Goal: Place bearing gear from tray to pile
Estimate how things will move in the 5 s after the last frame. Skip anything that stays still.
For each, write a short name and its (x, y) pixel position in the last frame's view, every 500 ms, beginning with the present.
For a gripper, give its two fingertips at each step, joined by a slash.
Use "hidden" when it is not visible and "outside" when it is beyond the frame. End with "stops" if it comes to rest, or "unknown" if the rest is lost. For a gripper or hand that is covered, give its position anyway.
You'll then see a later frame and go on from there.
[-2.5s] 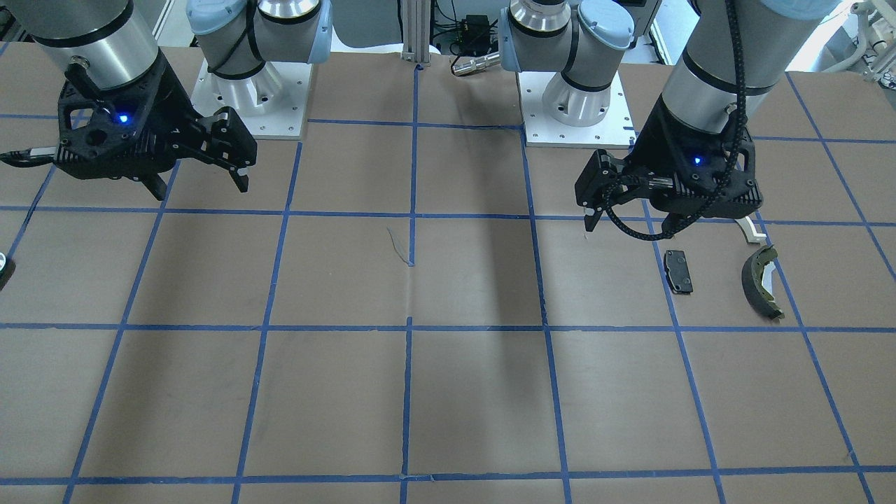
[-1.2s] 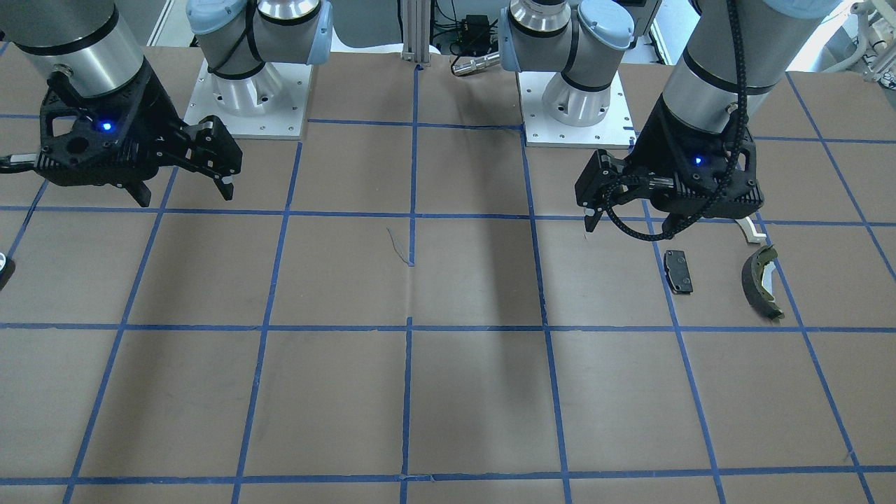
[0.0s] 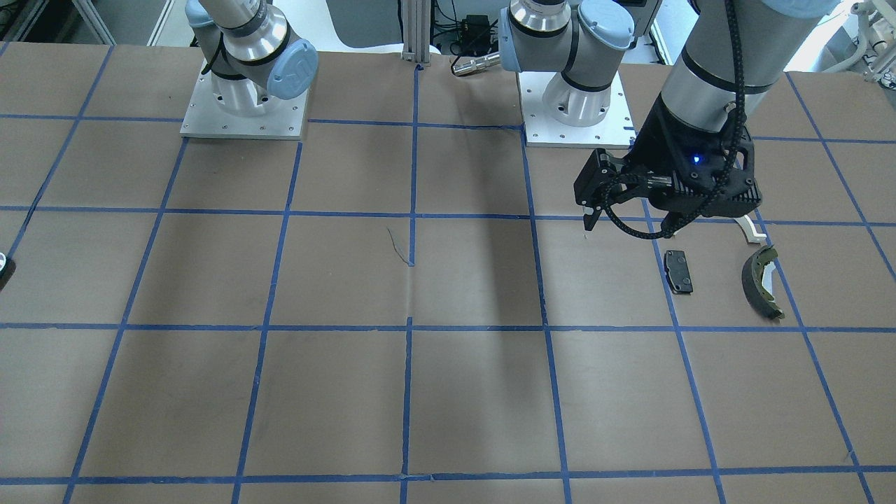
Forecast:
robot's right gripper: outside outside outside outside outside outside outside outside outside (29, 341)/(13, 344) (234, 338)/(219, 338)

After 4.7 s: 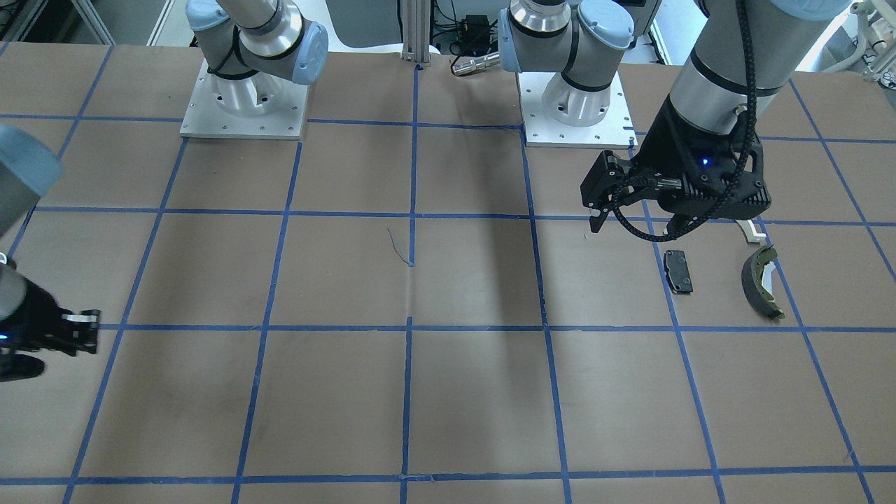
robot's left gripper: (665, 235)/(595, 228) (667, 235)/(597, 228) (666, 235)/(596, 229) (664, 235)/(594, 228) (622, 245)/(559, 239) (525, 268)/(469, 265) (478, 283)/(429, 280) (464, 288)/(417, 285) (463, 289)/(419, 286) (448, 293)/(435, 291) (467, 290)/(453, 288)
robot's right gripper: (93, 346)/(77, 349) (296, 326)/(281, 325) (426, 280)/(413, 279) (450, 285)/(433, 283) (441, 302)/(391, 304) (295, 322)/(237, 328) (131, 323)/(63, 340) (28, 294)/outside outside outside outside

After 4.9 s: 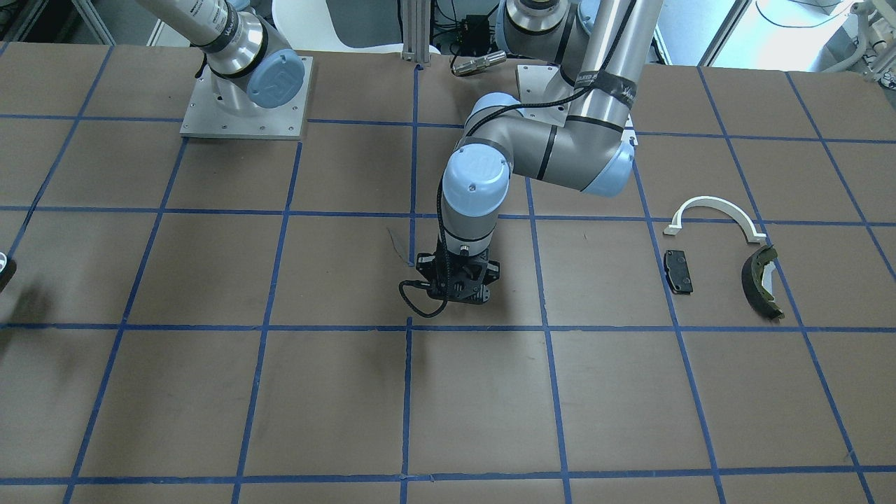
robot's left gripper: (461, 292)/(448, 290) (539, 260)/(526, 257) (653, 244)/(639, 241) (727, 262)/(714, 259) (726, 266)/(713, 264) (747, 265)/(703, 256) (740, 258)/(686, 251) (694, 249)/(637, 247) (641, 230)/(579, 235) (587, 222)/(526, 229) (581, 223)/(519, 229)
robot's right gripper: outside outside outside outside outside outside outside outside (87, 312)/(73, 320) (262, 308)/(248, 314) (387, 271)/(374, 274)

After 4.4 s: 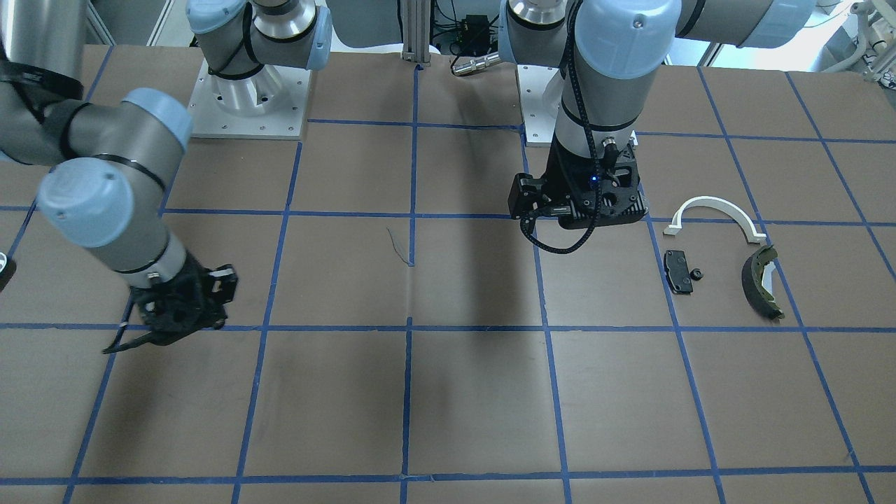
robot's left gripper: (595, 222)/(533, 229) (582, 223)/(520, 229) (581, 224)/(519, 222) (601, 217)/(537, 213) (595, 219)/(533, 217) (515, 254)/(459, 259) (469, 289)/(420, 292) (466, 289)/(419, 290) (469, 286)/(424, 285) (457, 288)/(436, 288) (452, 290)/(440, 290)
robot's right gripper: (221, 313)/(207, 320) (366, 281)/(353, 284) (430, 259)/(417, 260) (450, 269)/(425, 270) (414, 284)/(357, 291) (290, 272)/(217, 280) (247, 254)/(168, 261) (240, 238)/(164, 244) (244, 235)/(168, 241) (253, 233)/(180, 239) (250, 211)/(176, 218)

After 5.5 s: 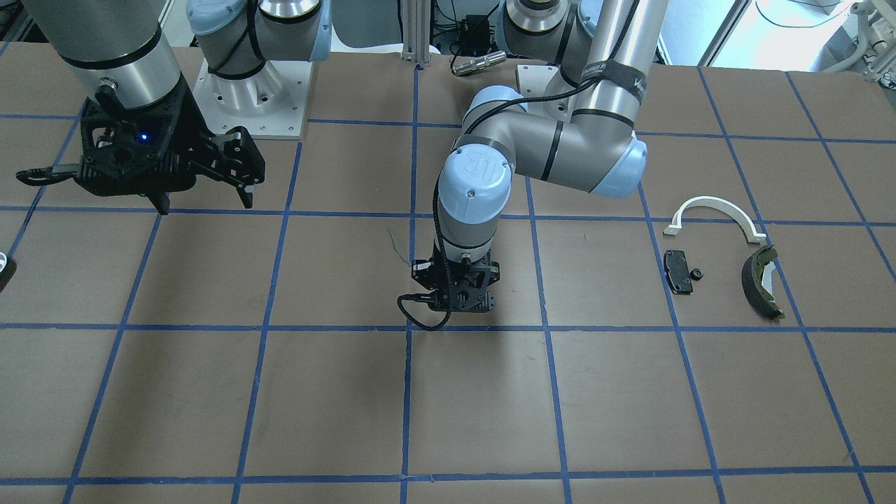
robot's left gripper: (457, 295)/(445, 295) (540, 268)/(525, 266) (684, 243)/(669, 240) (773, 256)/(759, 253) (768, 260)/(756, 258) (762, 260)/(745, 257) (782, 258)/(736, 250) (785, 257)/(734, 250) (761, 246)/(699, 245) (669, 234)/(602, 236) (637, 230)/(572, 233)
robot's right gripper: (247, 202)/(171, 208) (246, 195)/(170, 201) (251, 186)/(174, 193) (253, 173)/(178, 177) (255, 173)/(181, 178) (261, 175)/(189, 180) stops

